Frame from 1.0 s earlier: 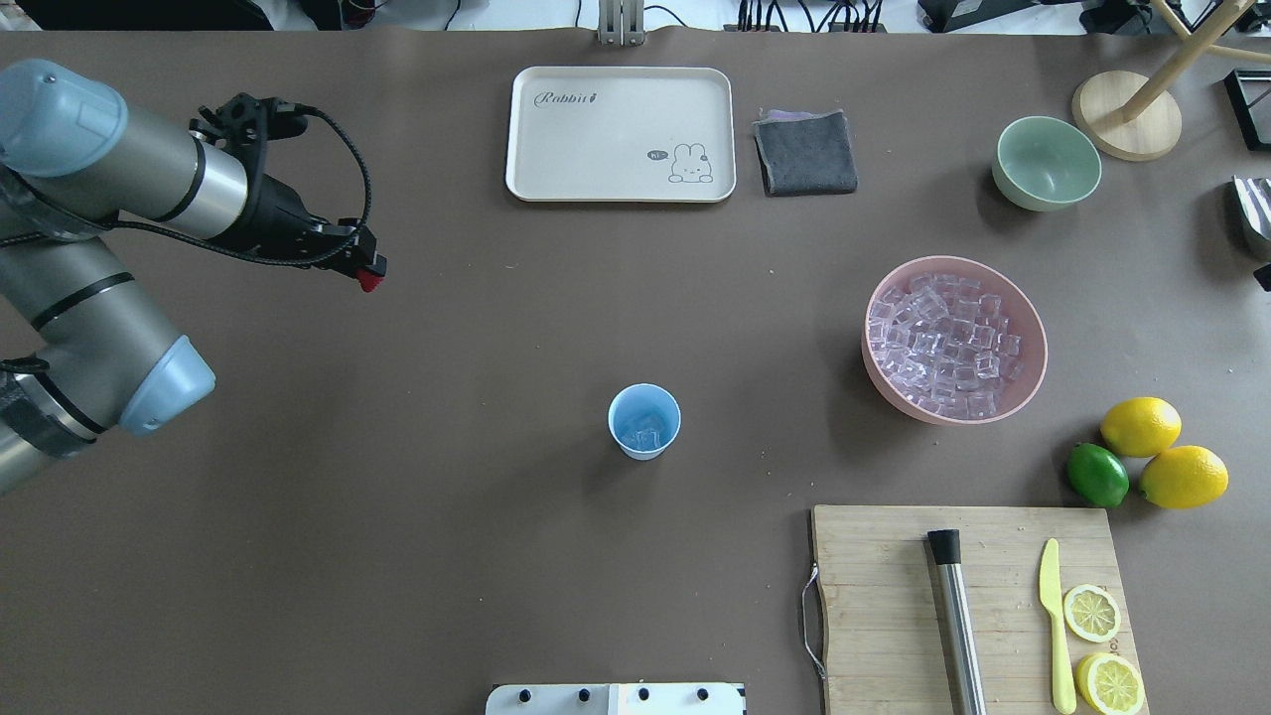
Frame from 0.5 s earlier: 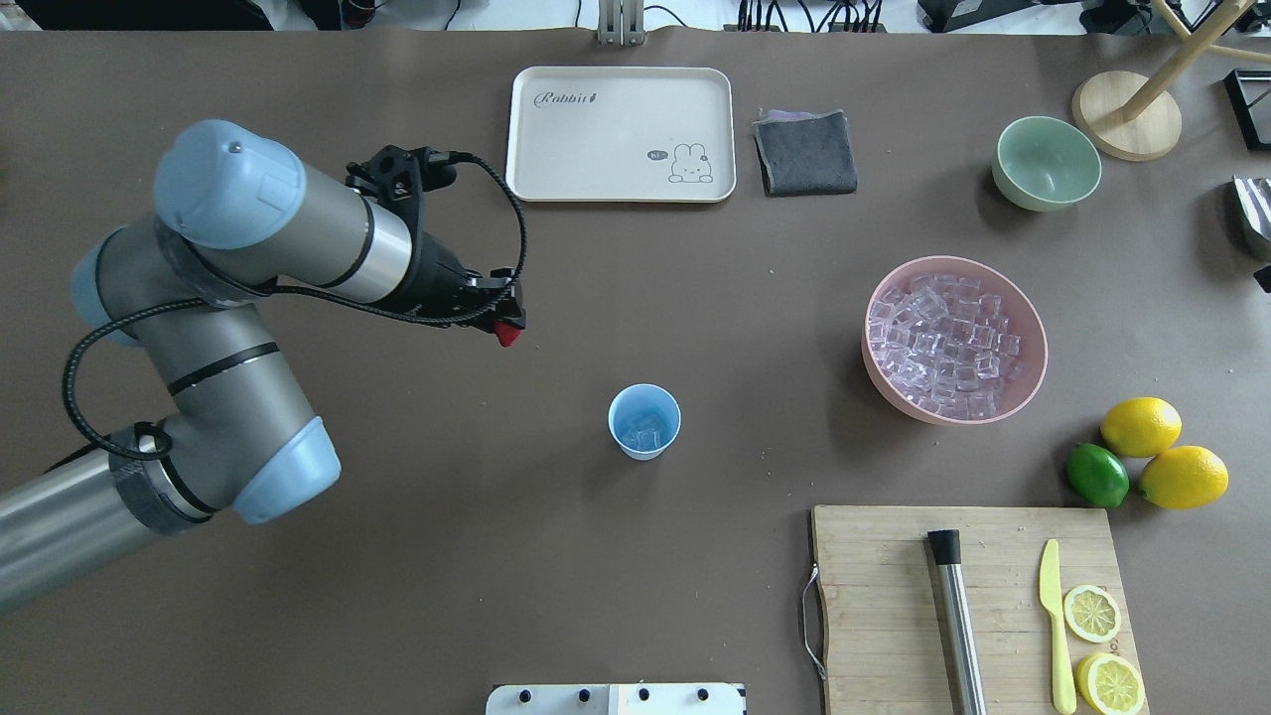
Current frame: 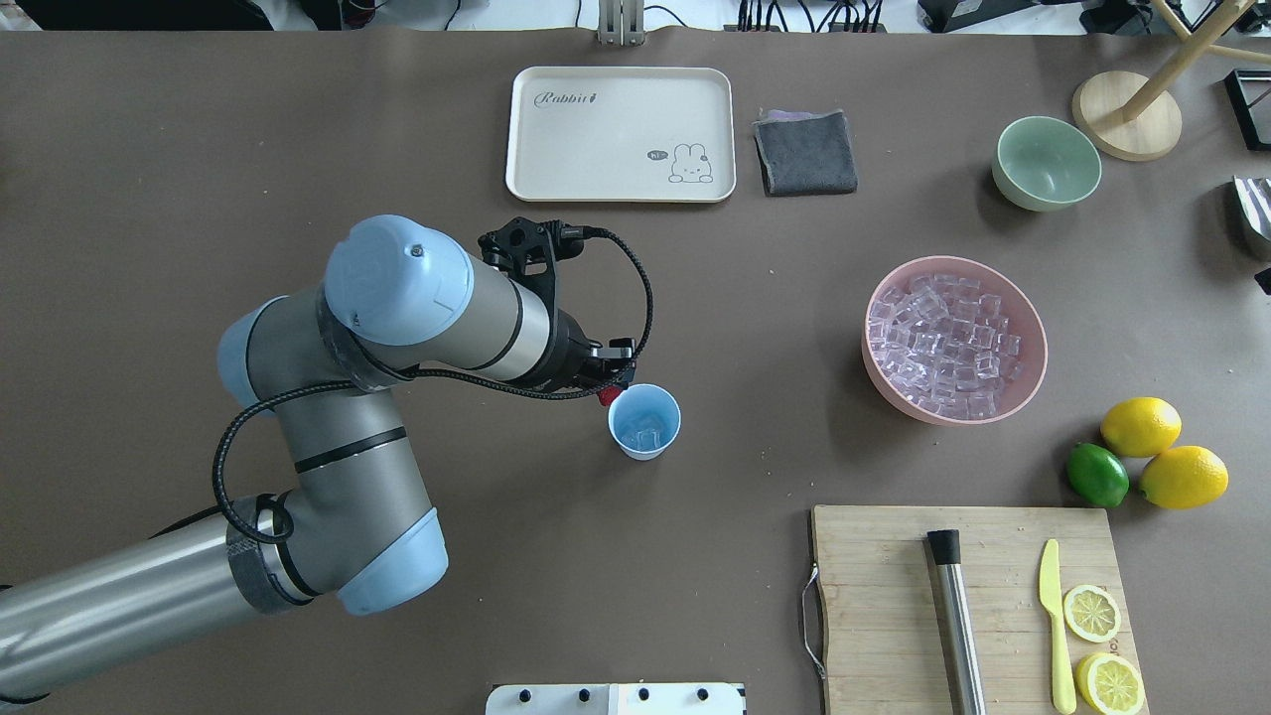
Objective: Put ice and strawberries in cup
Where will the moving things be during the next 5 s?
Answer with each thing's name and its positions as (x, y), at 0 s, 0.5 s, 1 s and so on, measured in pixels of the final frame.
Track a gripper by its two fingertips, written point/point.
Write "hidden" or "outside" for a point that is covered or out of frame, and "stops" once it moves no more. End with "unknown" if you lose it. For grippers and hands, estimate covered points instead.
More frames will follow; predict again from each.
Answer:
red strawberry: (610, 395) (634, 414) (653, 417) stops
robot's left gripper: (599, 383)/(625, 381) (621, 406)/(651, 405) (589, 393)/(666, 391) (412, 275)/(491, 282) (93, 169)/(173, 194) outside outside outside outside stops
robot's right gripper: (1265, 285)/outside (1267, 288)/outside (1267, 292)/outside outside outside outside outside outside outside outside outside

